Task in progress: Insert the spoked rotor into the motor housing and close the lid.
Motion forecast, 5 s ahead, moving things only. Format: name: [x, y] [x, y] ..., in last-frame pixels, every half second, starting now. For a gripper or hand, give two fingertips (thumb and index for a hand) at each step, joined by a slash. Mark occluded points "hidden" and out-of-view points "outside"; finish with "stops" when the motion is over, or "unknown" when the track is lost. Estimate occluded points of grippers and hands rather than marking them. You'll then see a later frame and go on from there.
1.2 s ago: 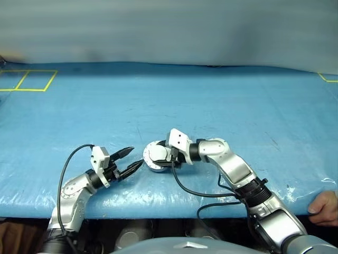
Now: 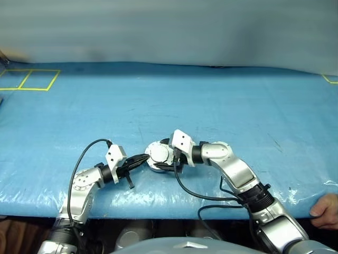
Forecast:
round silver lid: [159, 155] [161, 155] [161, 155] [160, 155] [161, 144] [162, 133] [154, 127] [146, 132] [144, 133] [124, 123] [110, 117]
round metal motor housing: [160, 159] [161, 158] [161, 158] [160, 158] [161, 147] [163, 137] [154, 129] hidden hidden [112, 119] [111, 119]
left gripper: [149, 155]/[149, 157] [150, 156]/[151, 158] [151, 157]/[151, 158] [150, 158]/[151, 159] [143, 148]/[145, 149] [137, 137]/[139, 139] [137, 130]/[139, 134] [142, 129]/[142, 135] [142, 127]/[142, 132] [122, 116]/[123, 122] [114, 111]/[120, 118]
right gripper: [154, 164]/[160, 142] [157, 152]/[167, 137] [167, 151]/[176, 149] [167, 153]/[171, 158] [170, 143]/[173, 147] [173, 132]/[175, 136] [166, 125]/[168, 130] [159, 127]/[161, 132] [158, 125]/[162, 131] [168, 119]/[171, 127] [177, 118]/[182, 122]

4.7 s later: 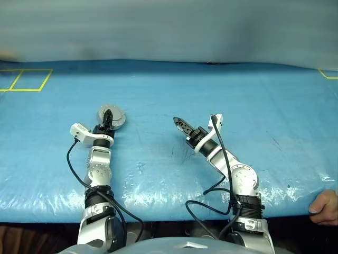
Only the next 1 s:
left gripper: [109, 109]/[110, 115] [117, 112]/[126, 120] [125, 114]/[142, 125]
right gripper: [174, 117]/[176, 125] [179, 119]/[186, 121] [183, 121]/[196, 117]
human hand: [312, 211]/[312, 219] [309, 207]/[310, 215] [307, 203]/[308, 211]

